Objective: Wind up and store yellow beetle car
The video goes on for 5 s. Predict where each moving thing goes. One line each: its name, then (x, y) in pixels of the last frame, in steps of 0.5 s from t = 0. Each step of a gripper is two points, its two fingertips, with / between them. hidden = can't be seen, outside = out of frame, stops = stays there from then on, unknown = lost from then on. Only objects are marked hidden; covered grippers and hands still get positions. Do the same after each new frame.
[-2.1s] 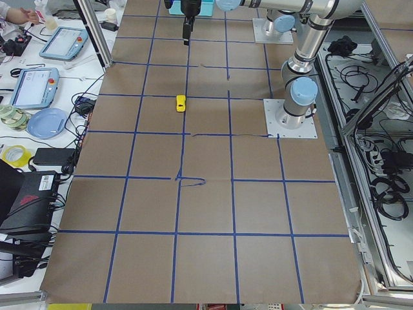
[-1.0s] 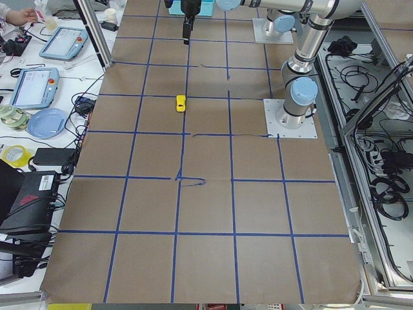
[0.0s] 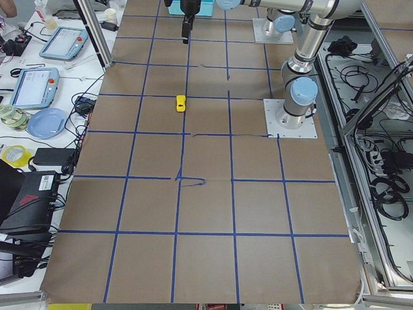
robot's left gripper: (186, 44)/(189, 31) (186, 44)/(189, 31) (186, 44)/(189, 31) (186, 44)/(189, 31) (184, 45)/(188, 32) (180, 48)/(184, 35) (178, 57)/(184, 44) (175, 72)/(185, 61) (174, 82)/(188, 73) (171, 89)/(187, 84) (173, 97)/(189, 94)

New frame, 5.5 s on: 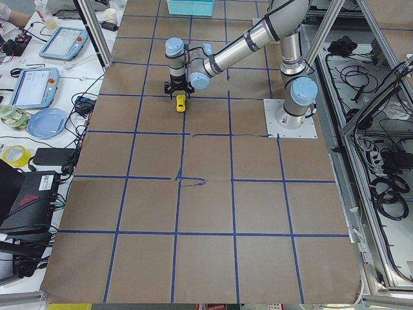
yellow beetle toy car: (181, 103) (181, 103) (181, 105) (181, 108) (181, 111) (181, 119) (181, 130) hidden hidden hidden (185, 69)
robot's left gripper: (173, 99)/(189, 98) (174, 100)/(190, 100) (175, 101)/(189, 100) (178, 102)/(186, 102) (178, 110)/(185, 109) (178, 117)/(185, 117) (178, 127)/(186, 127) (175, 135)/(186, 135) (171, 134)/(189, 135) (171, 133)/(188, 133) (170, 131)/(188, 131)

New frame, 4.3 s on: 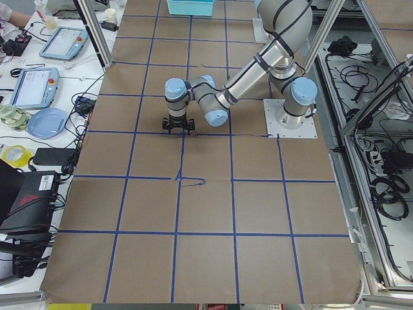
yellow beetle toy car: hidden (185, 70) (185, 66) (186, 62) (186, 61) (186, 61) (186, 61) (186, 61) (186, 61) (186, 61) (185, 51)
robot's left gripper: (171, 134)/(188, 134) (171, 132)/(188, 133) (169, 123)/(186, 124) (168, 89)/(186, 86) (174, 60)/(192, 54) (184, 47)/(197, 38) (189, 40)/(196, 27) (192, 43)/(195, 29) stops
robot's right gripper: outside outside outside outside (193, 2)/outside (188, 31)/(183, 23) (188, 47)/(179, 40) (191, 55)/(178, 51) (193, 60)/(179, 59) (191, 62)/(183, 62) (190, 61)/(183, 60)

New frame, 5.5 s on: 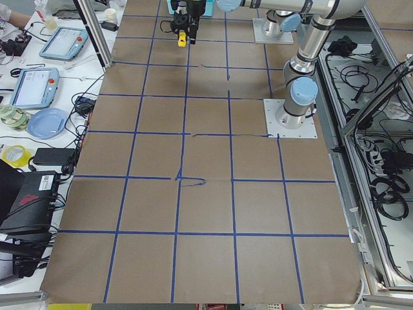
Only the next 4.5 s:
yellow beetle toy car: (183, 39) (182, 11) hidden hidden hidden hidden hidden hidden hidden hidden
robot's right gripper: (187, 43)/(180, 42) (186, 13)/(179, 12) outside outside (200, 2)/(194, 2) outside outside outside outside outside

